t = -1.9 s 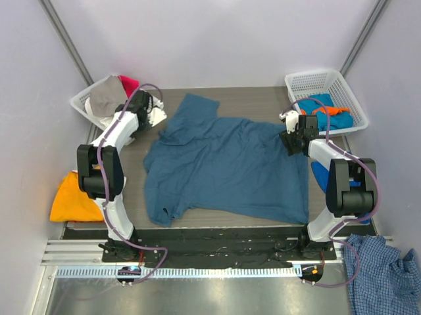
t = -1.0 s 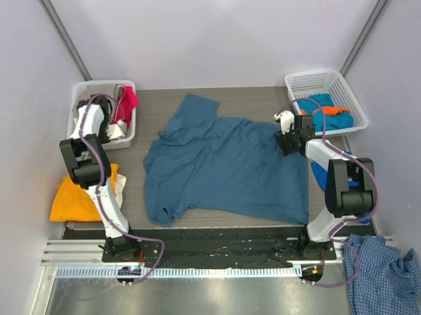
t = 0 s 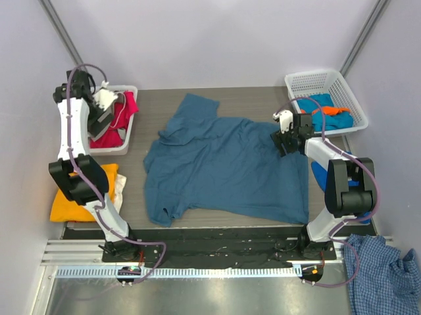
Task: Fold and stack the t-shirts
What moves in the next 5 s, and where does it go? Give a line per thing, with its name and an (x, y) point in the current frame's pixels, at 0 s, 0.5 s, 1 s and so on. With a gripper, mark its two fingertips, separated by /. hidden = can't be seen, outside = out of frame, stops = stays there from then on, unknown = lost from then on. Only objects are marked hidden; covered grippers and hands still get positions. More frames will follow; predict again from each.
teal-blue t-shirt: (222, 165) (222, 165) (222, 165) (221, 165) (217, 160) (212, 154) (210, 152) (210, 152) (211, 152) (212, 153) (217, 155)
robot's left gripper: (78, 121)/(96, 136) (155, 106)/(170, 119) (170, 99)/(185, 109) (180, 98)/(193, 110) (168, 90)/(179, 105) (162, 85)/(172, 100) (166, 87)/(175, 102) (168, 89)/(177, 104) (167, 91)/(176, 106) stops
robot's right gripper: (279, 150)/(294, 142) (277, 127)/(295, 119) (273, 133)/(290, 125) (272, 138)/(289, 131) (271, 141)/(287, 133) (271, 140)/(288, 131) (266, 147)/(282, 137) (267, 141)/(282, 131) (266, 128)/(281, 120) (275, 131)/(289, 121) (280, 132)/(295, 122)

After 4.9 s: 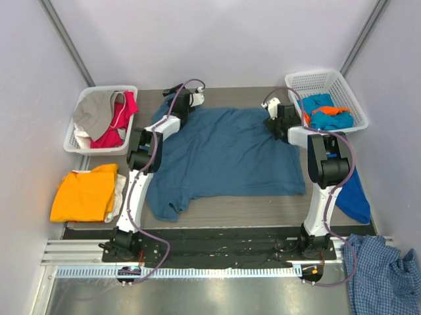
robot's left gripper: (166, 91)/(175, 107) (162, 87)/(171, 102) (146, 87)/(154, 102) (144, 88)/(153, 102) (129, 66)/(144, 80) (140, 115)/(154, 131) (166, 153)/(177, 173) (184, 188)/(187, 208) (189, 195)/(191, 207) (192, 209)/(192, 209) (191, 212)/(191, 219)
robot's right gripper: (280, 132)/(295, 122) (283, 135)/(297, 125) (285, 137)/(299, 126) (285, 139)/(300, 129) (279, 137)/(295, 125) (279, 143)/(295, 130) (281, 176)/(294, 161) (281, 179)/(294, 164) (283, 181)/(296, 165) (283, 184)/(296, 169) (284, 185)/(296, 169)

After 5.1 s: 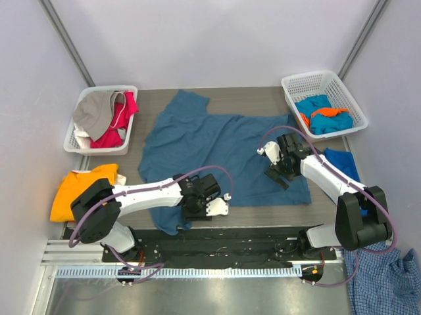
teal-blue t-shirt: (218, 161) (218, 161) (218, 161) (219, 158) (221, 156) (222, 156) (223, 156) (224, 156) (225, 156) (227, 157) (228, 158)
robot's left gripper: (191, 210)/(190, 220) (182, 188)/(184, 205) (170, 182)/(173, 200) (163, 191)/(165, 210) (165, 190)/(166, 208) (156, 159)/(163, 176) (150, 161)/(156, 177) (152, 163)/(158, 178) (146, 161)/(152, 176) (136, 169)/(141, 183) (138, 167)/(146, 181)
robot's right gripper: (284, 185)/(296, 169) (283, 185)/(295, 170) (281, 183)/(293, 168) (286, 170)/(299, 155) (288, 168)/(301, 153) (289, 167)/(301, 152) (289, 166)/(302, 152) (290, 166)/(302, 152) (293, 167)/(306, 152) (298, 171)/(311, 157) (298, 176)/(312, 162)

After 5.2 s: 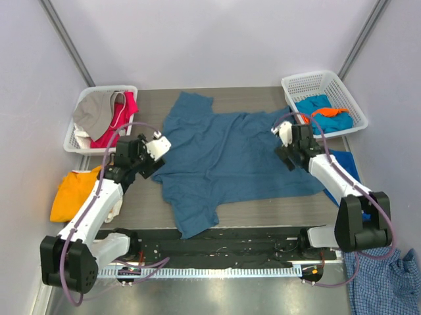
teal-blue t-shirt: (229, 159) (229, 159) (229, 159) (222, 157) (212, 155) stops
robot's left gripper: (139, 150)/(152, 165) (152, 132)/(170, 143) (162, 128)/(178, 138) (156, 121)/(170, 133) (139, 120)/(151, 135) (139, 120)/(151, 135) (141, 120)/(153, 135) (142, 120)/(153, 135) (142, 119)/(153, 135) (144, 118)/(155, 133) (148, 113)/(162, 127)
robot's right gripper: (292, 162)/(309, 150) (287, 129)/(310, 121) (285, 132)/(306, 125) (286, 139)/(307, 131) (284, 139)/(305, 131) (266, 112)/(284, 105) (261, 119)/(278, 112) (266, 118)/(282, 109) (274, 117)/(289, 108) (274, 123)/(290, 114) (276, 111)/(295, 102)

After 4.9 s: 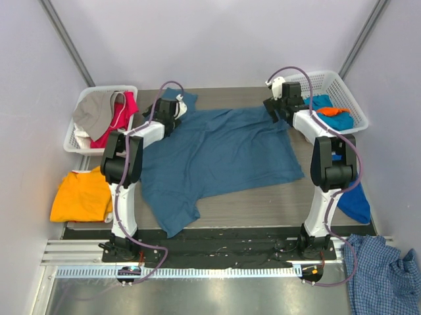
teal-blue t-shirt: (210, 154) (210, 154) (210, 154) (209, 154) (209, 154) (209, 154) (209, 154) (209, 154) (209, 152) (209, 147) (210, 141)
robot's left gripper: (147, 114)/(161, 128) (153, 121)/(167, 137) (170, 168)/(176, 190) (187, 199)/(187, 221) (191, 208)/(189, 229) (190, 215)/(189, 225) (186, 217)/(186, 217) (183, 212)/(183, 212) (176, 206)/(176, 206) (167, 192)/(167, 192) (173, 159)/(173, 159)
robot's right gripper: (276, 115)/(294, 105) (276, 131)/(293, 120) (290, 171)/(304, 155) (291, 182)/(302, 167) (291, 182)/(302, 167) (291, 181)/(302, 166) (292, 186)/(303, 171) (294, 183)/(297, 178) (298, 179)/(298, 179) (298, 169)/(298, 169) (293, 156)/(293, 156)

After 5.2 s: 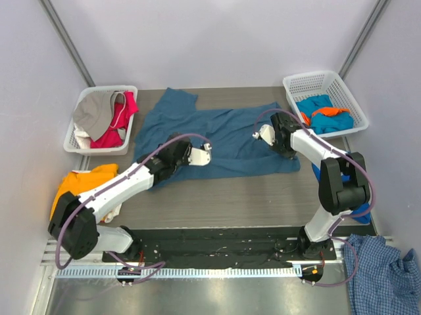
robot's left gripper: (173, 149)/(173, 149) (174, 142)/(174, 142) (173, 137)/(173, 137) (175, 135)/(175, 136) (175, 116)/(177, 129) (165, 120)/(171, 135) (168, 147)/(173, 163) (168, 143)/(173, 158) (169, 148)/(169, 148) (158, 141)/(158, 141) (152, 122)/(152, 122)
robot's right gripper: (292, 155)/(292, 155) (294, 148)/(294, 148) (292, 140)/(292, 140) (289, 140)/(290, 138) (288, 147)/(291, 143) (290, 154)/(293, 149) (291, 157)/(294, 152) stops

